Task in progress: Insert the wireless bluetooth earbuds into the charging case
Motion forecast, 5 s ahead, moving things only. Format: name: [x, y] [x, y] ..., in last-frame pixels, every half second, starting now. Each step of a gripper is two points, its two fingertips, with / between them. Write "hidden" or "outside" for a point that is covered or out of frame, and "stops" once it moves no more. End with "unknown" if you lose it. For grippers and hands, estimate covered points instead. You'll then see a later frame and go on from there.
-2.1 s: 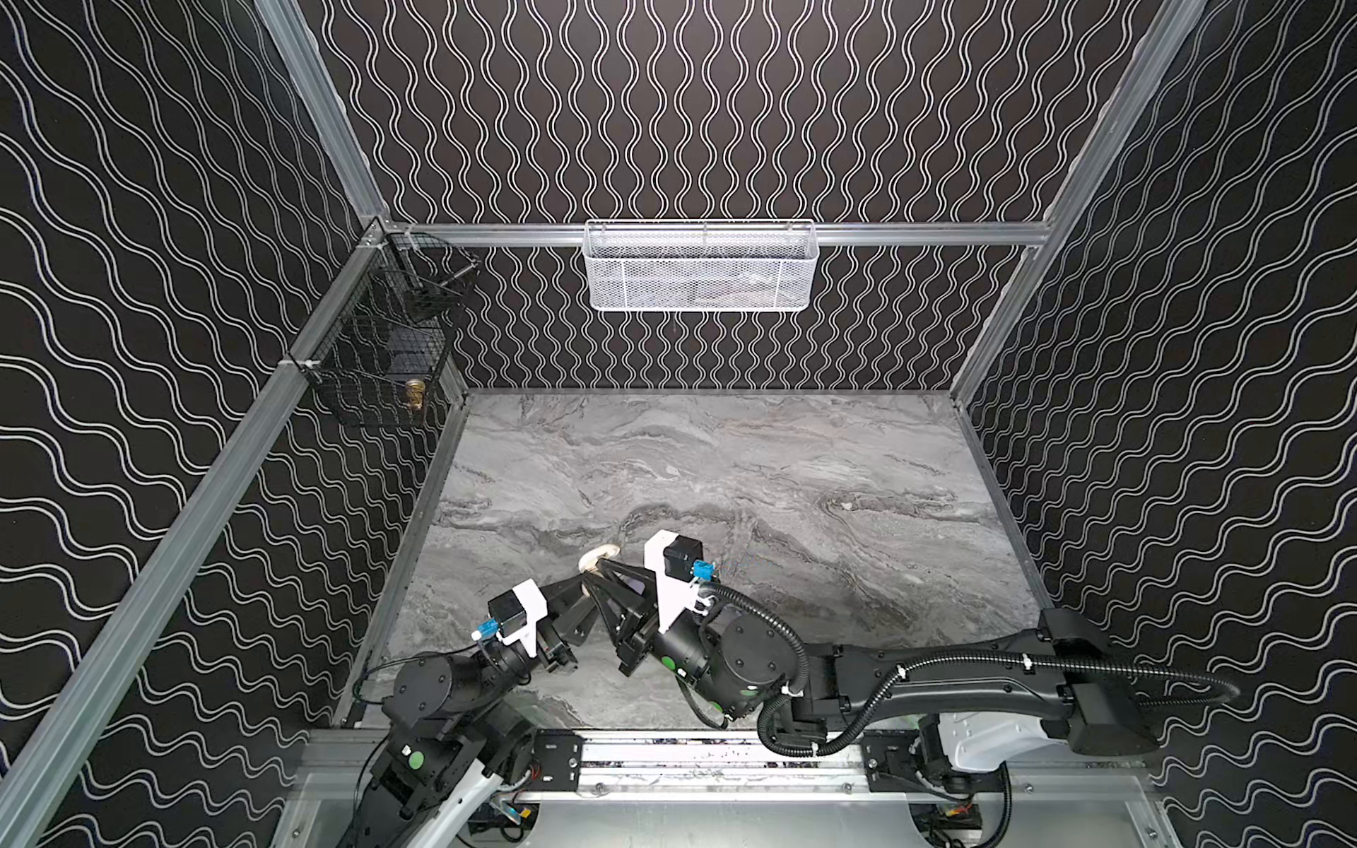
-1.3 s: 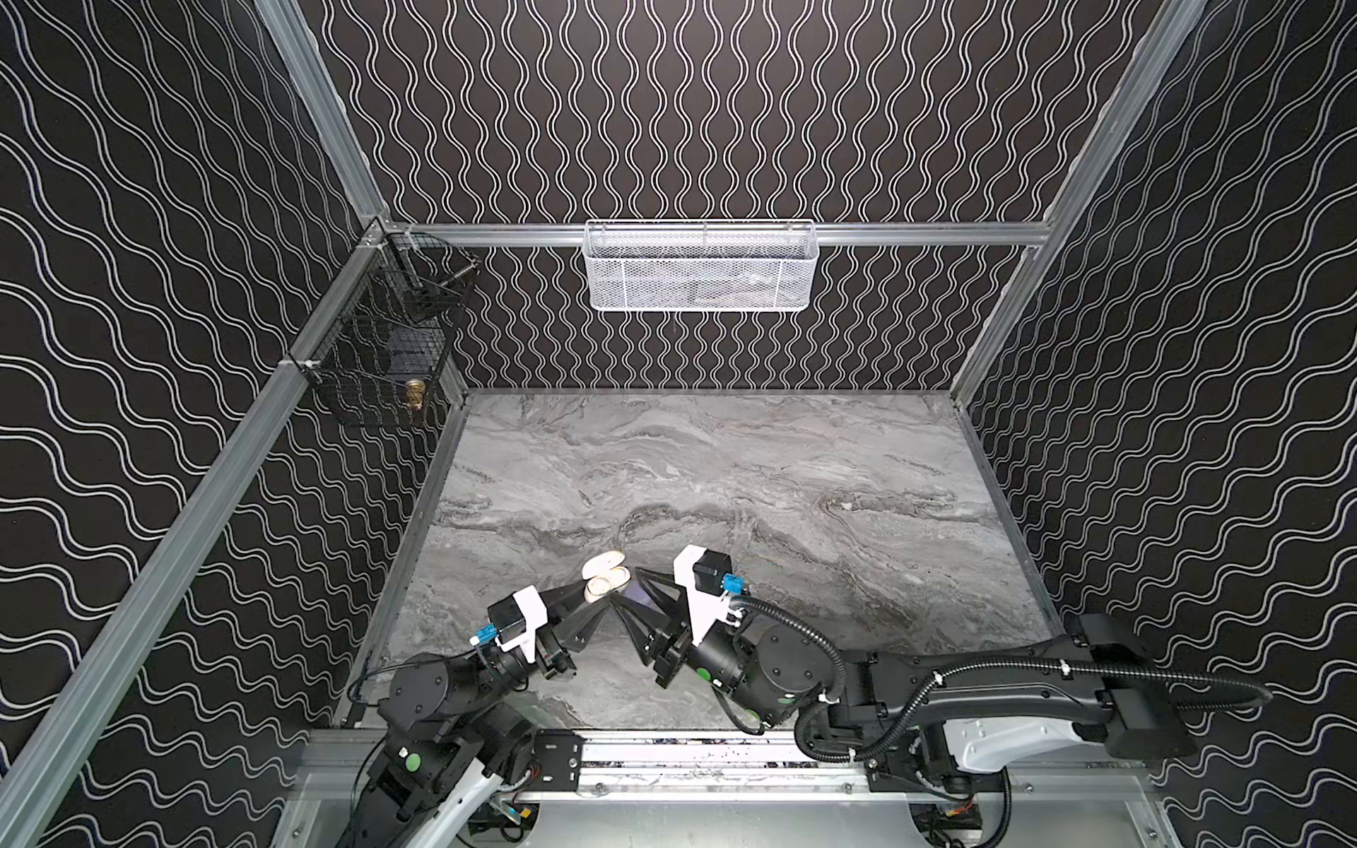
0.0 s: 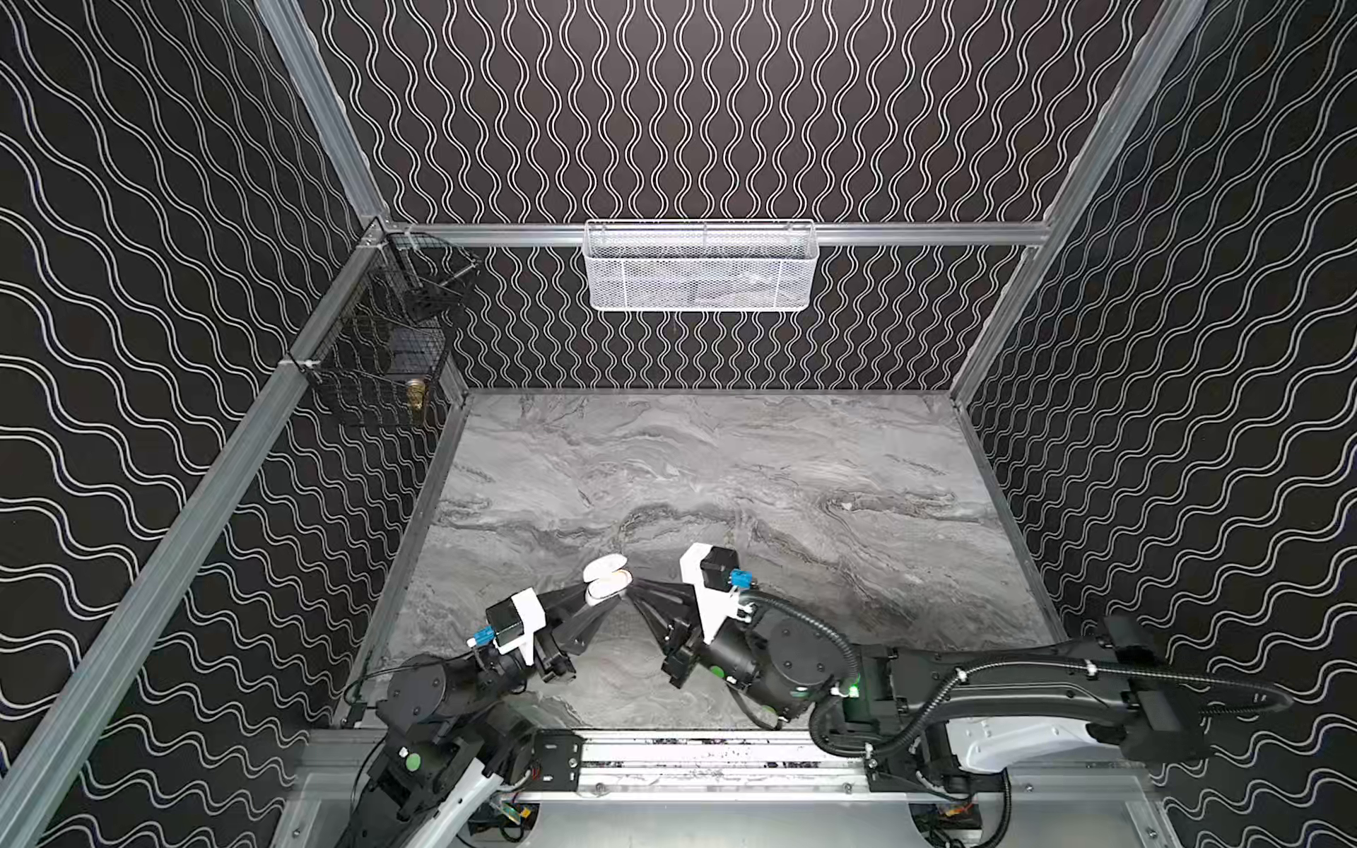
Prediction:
cream charging case: [606, 575] [624, 586] [637, 593] [638, 590] [615, 552] [593, 517] [609, 507] [618, 503] stops
robot's left gripper: [608, 582]/[615, 594] [627, 596]/[632, 610] [639, 596]/[644, 610] [640, 598]/[644, 613] [641, 538]/[649, 544] [594, 521]/[600, 520] [610, 509]/[615, 507] [624, 503]/[629, 500] [603, 508]/[630, 497] [546, 517]/[585, 503] [534, 548]/[575, 537]
robot's right gripper: [631, 586]/[636, 581] [664, 488]/[682, 478] [628, 562]/[642, 540] [640, 574]/[648, 550] [716, 538]/[739, 528] [754, 576]/[782, 572] [740, 583]/[773, 574] [678, 590]/[714, 563] [643, 596]/[677, 562] [628, 605]/[653, 574] [623, 614]/[644, 584]

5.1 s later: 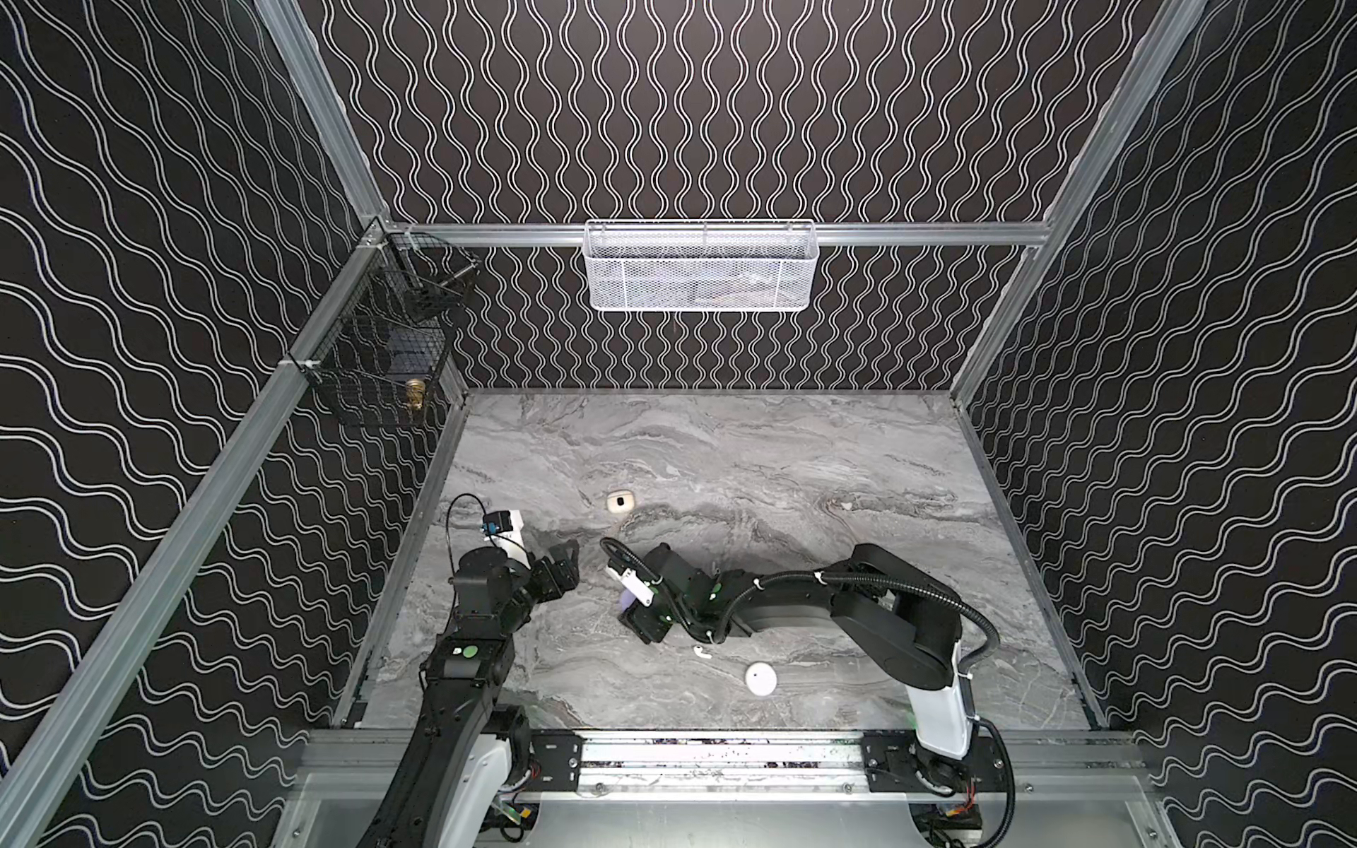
purple charging case: [630, 600] [626, 605] [622, 610] [621, 611] [623, 609] [645, 587] [659, 569] [661, 559] [664, 549] stops
robot's left gripper: [536, 554]/[575, 543] [540, 557]/[576, 548] [541, 557]/[575, 549] [541, 557]/[575, 549] [541, 556]/[575, 548] [552, 530]/[582, 527] [597, 531]/[613, 537] [624, 543]/[635, 555] [649, 551]/[657, 560] [657, 552]/[664, 560] [660, 550]/[664, 554]
robot's right gripper: [621, 618]/[641, 589] [626, 625]/[642, 597] [625, 636]/[643, 602] [611, 627]/[632, 593] [614, 625]/[632, 599] [637, 609]/[651, 587] [659, 560]/[675, 533] stops

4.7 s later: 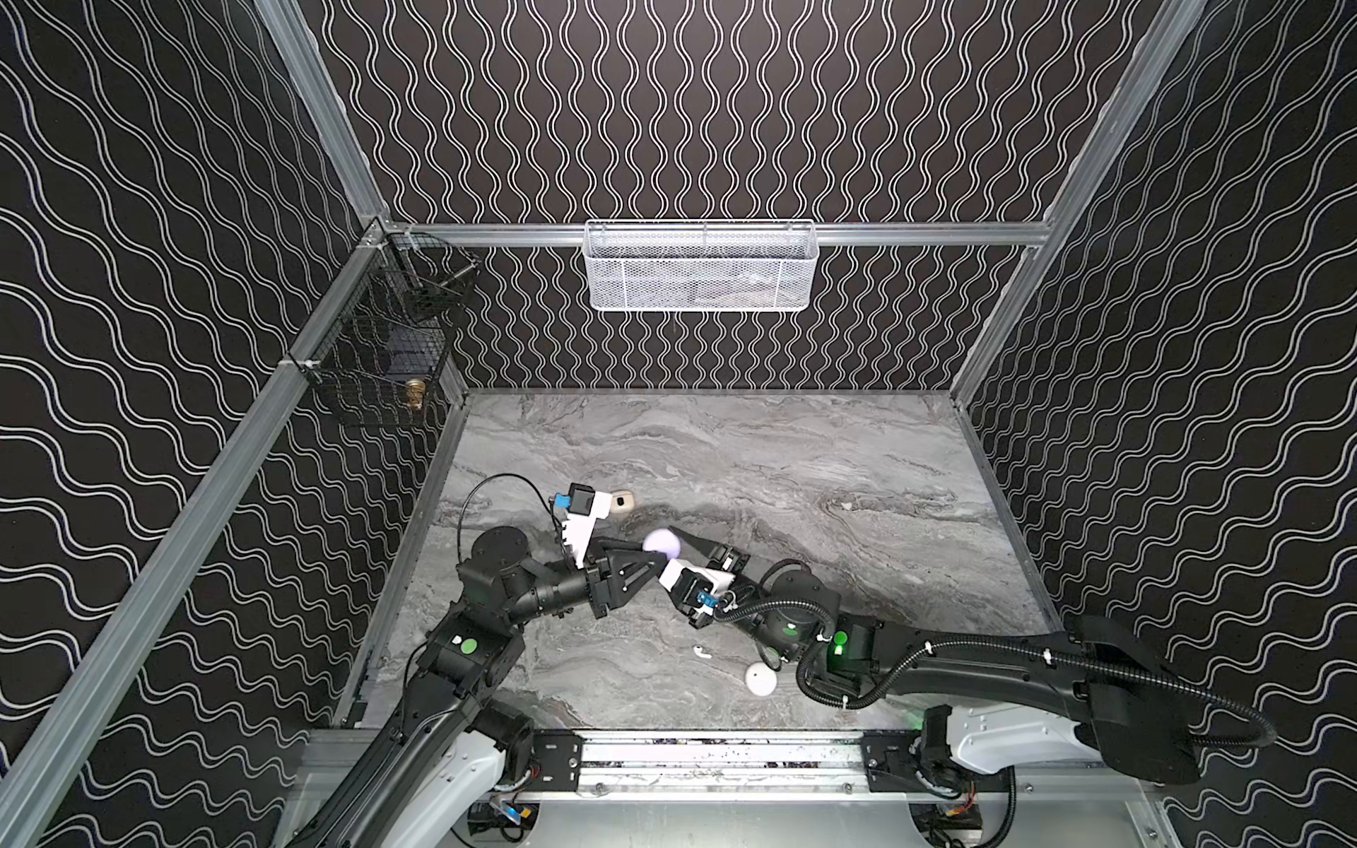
purple charging case: [662, 547] [664, 547] [653, 568] [656, 572] [659, 572] [652, 579] [645, 599] [641, 595] stops
robot's left gripper: [658, 551]/[665, 559] [662, 552]/[664, 554] [651, 569]/[655, 577] [658, 574]/[661, 583] [660, 577]/[662, 586] [650, 584]/[653, 594] [645, 603]/[647, 614] [640, 601]/[644, 612] stops
robot's right gripper: [653, 559]/[669, 530] [649, 570]/[675, 524] [692, 594]/[721, 546] [664, 585]/[685, 547] [676, 555]/[697, 527] [714, 533]/[744, 508] [751, 594]/[781, 589] [743, 613]/[766, 609] [738, 619]/[760, 612] [756, 615]/[775, 612] [765, 623]/[782, 620]

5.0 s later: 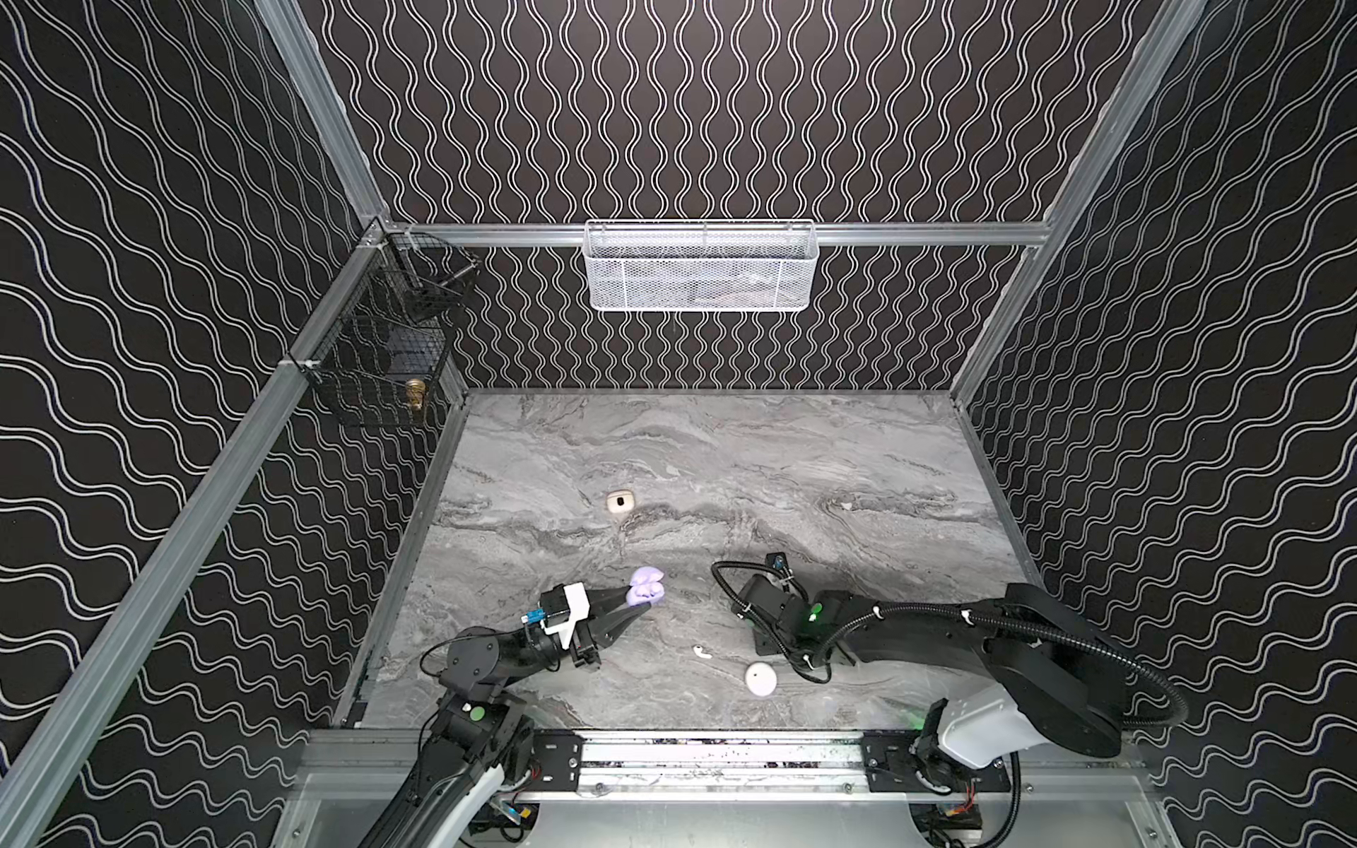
robot's right gripper: [764, 623]/[781, 620] [778, 613]/[795, 611] [735, 595]/[764, 593] [728, 601]/[754, 600] [719, 597]/[738, 595] [725, 600]/[742, 598] [729, 599]/[740, 598] [723, 601]/[736, 599] [726, 602]/[733, 601] [723, 564]/[730, 563] [693, 537]/[701, 535]

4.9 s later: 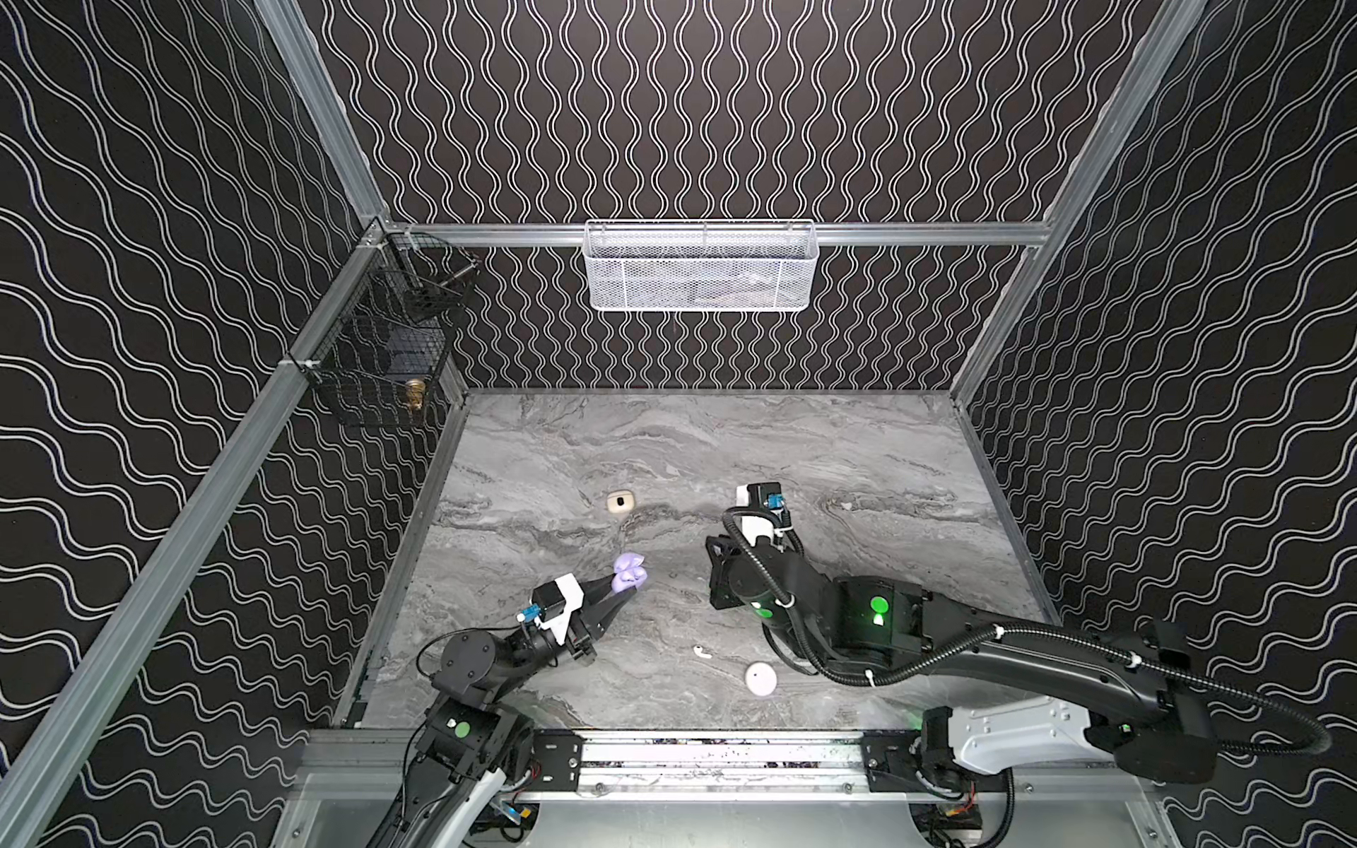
robot's right gripper: [708, 540]/[716, 539] [647, 539]/[654, 536] [618, 549]/[625, 546] [609, 553]/[616, 550] [613, 561]/[620, 557] [609, 569]/[616, 566] [631, 578]/[654, 566] [757, 571]/[780, 571] [793, 640]/[795, 640] [780, 619]/[780, 619] [771, 595]/[772, 595]

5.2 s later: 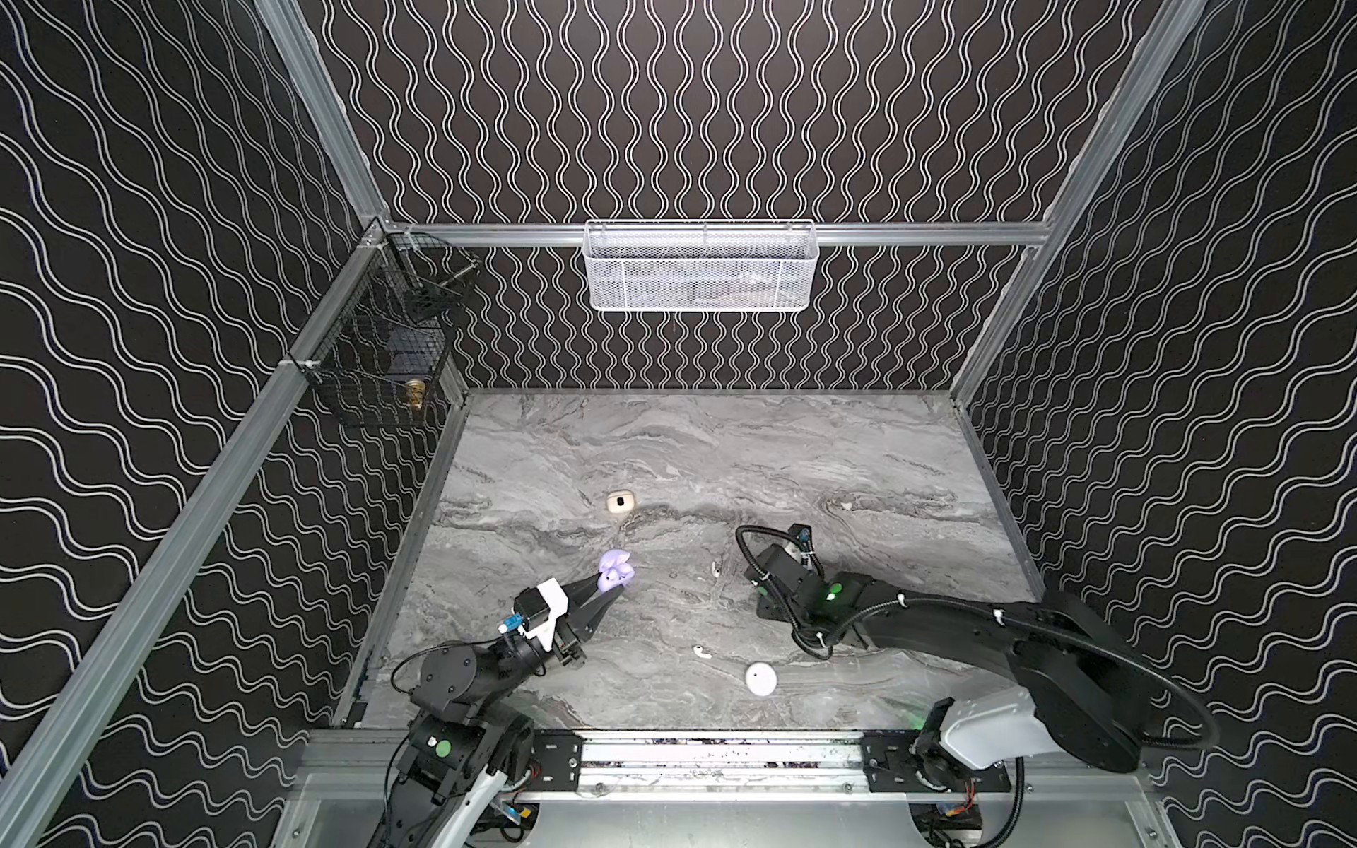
purple earbud: [740, 604] [740, 604] hidden hidden hidden hidden hidden hidden hidden hidden [651, 517]
robot's right gripper: [771, 588]/[780, 589] [758, 600]/[786, 602] [747, 599]/[769, 600] [741, 597]/[755, 596] [740, 594]/[756, 593] [738, 590]/[751, 589] [739, 590]/[746, 589] [741, 591]/[748, 590] [719, 542]/[726, 542] [689, 518]/[697, 515] [640, 526]/[647, 520]

